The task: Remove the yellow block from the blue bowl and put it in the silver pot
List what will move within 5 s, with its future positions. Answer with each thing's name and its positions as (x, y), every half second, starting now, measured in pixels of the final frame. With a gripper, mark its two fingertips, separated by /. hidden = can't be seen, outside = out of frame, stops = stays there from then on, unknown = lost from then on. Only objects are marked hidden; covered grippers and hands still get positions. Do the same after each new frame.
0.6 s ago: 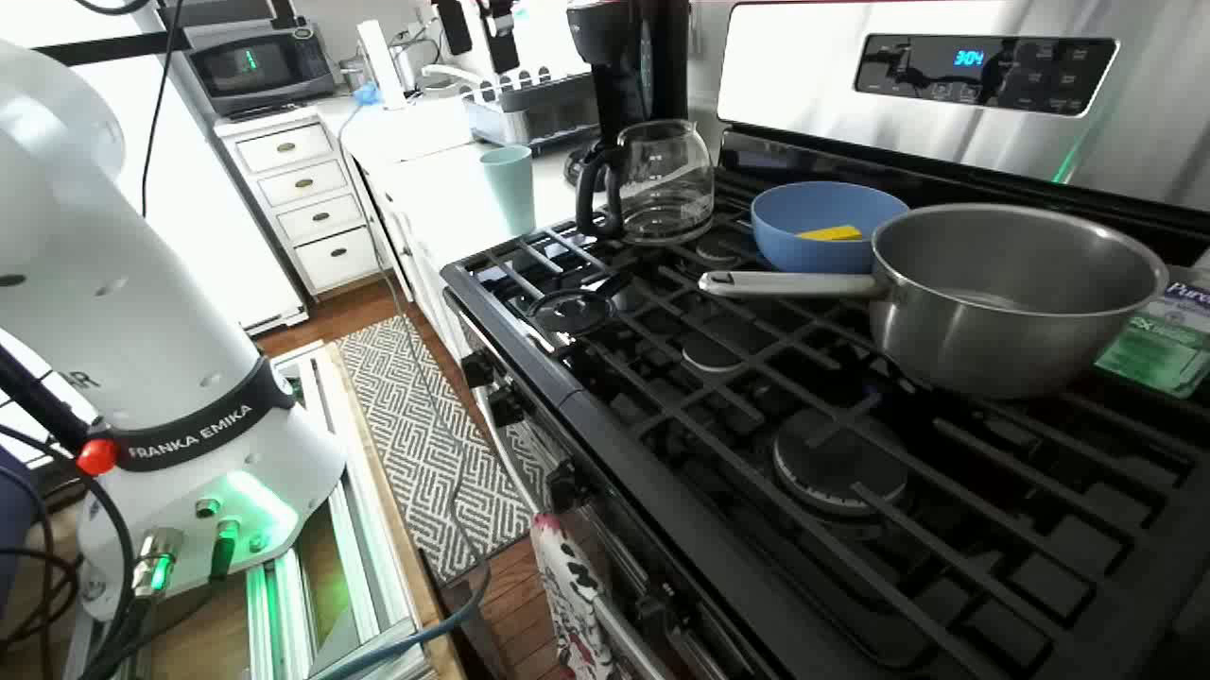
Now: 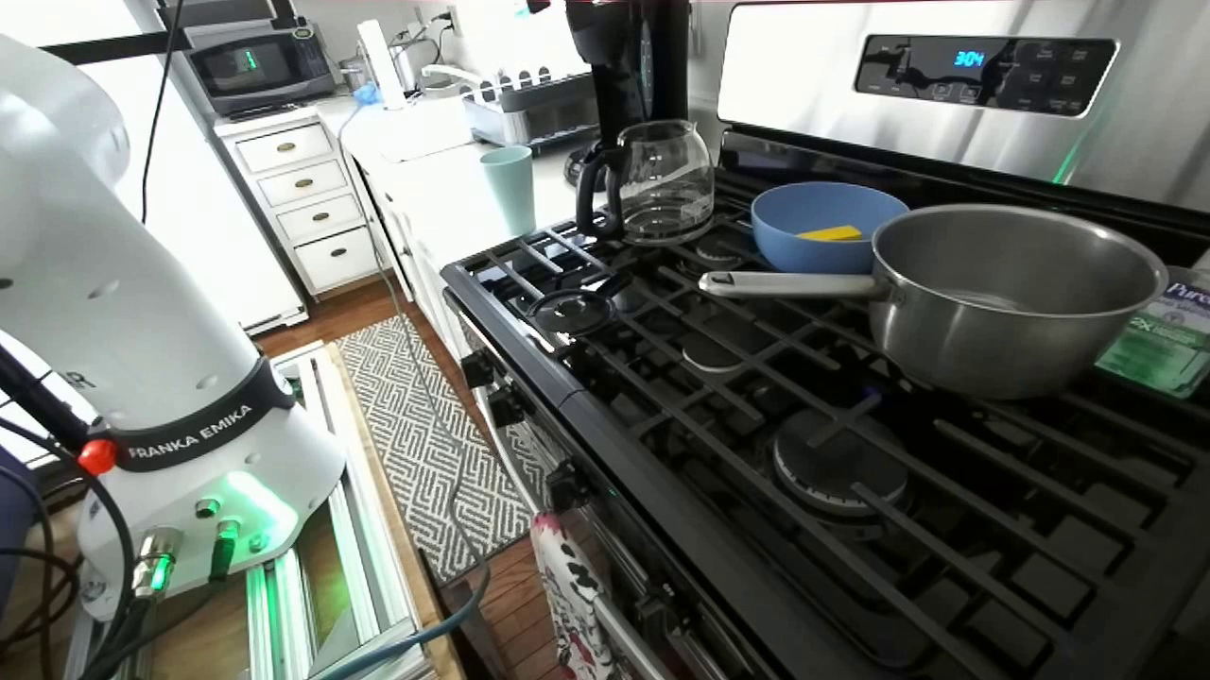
yellow block: (834, 240) (834, 240) (834, 240) (834, 240) (834, 240) (834, 240) (834, 240) (834, 240) (845, 241) (856, 242) (860, 241)
gripper: (586, 26)/(547, 12) (714, 75)/(674, 55) (759, 126)/(718, 104) (805, 138)/(751, 119) (825, 150)/(766, 131) (827, 154)/(768, 135) (847, 205)/(789, 184) (867, 243)/(805, 220) (883, 262)/(820, 237) (887, 270)/(830, 246) (870, 270)/(845, 259)

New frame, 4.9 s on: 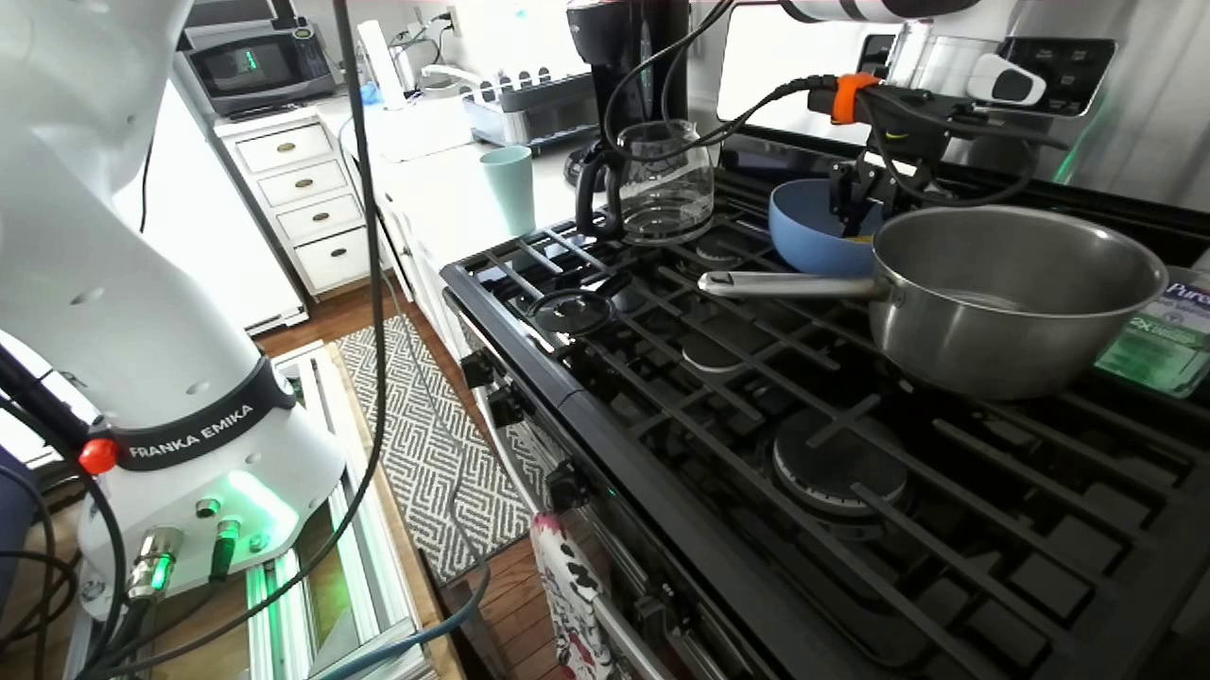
yellow block: (862, 244) (850, 226) (840, 211) (843, 206) (846, 201) (860, 193) (916, 185) (963, 202) (984, 238) (999, 272) (992, 300)
gripper: (873, 271)/(844, 258) (864, 265)/(844, 256) (859, 219)/(837, 212) (872, 206)/(853, 197) (879, 218)/(865, 207) (880, 214)/(869, 201) (929, 206)/(919, 191) (987, 224)/(982, 209) (1030, 263)/(1022, 247) (1028, 291)/(1014, 263) (1044, 289)/(1019, 242)

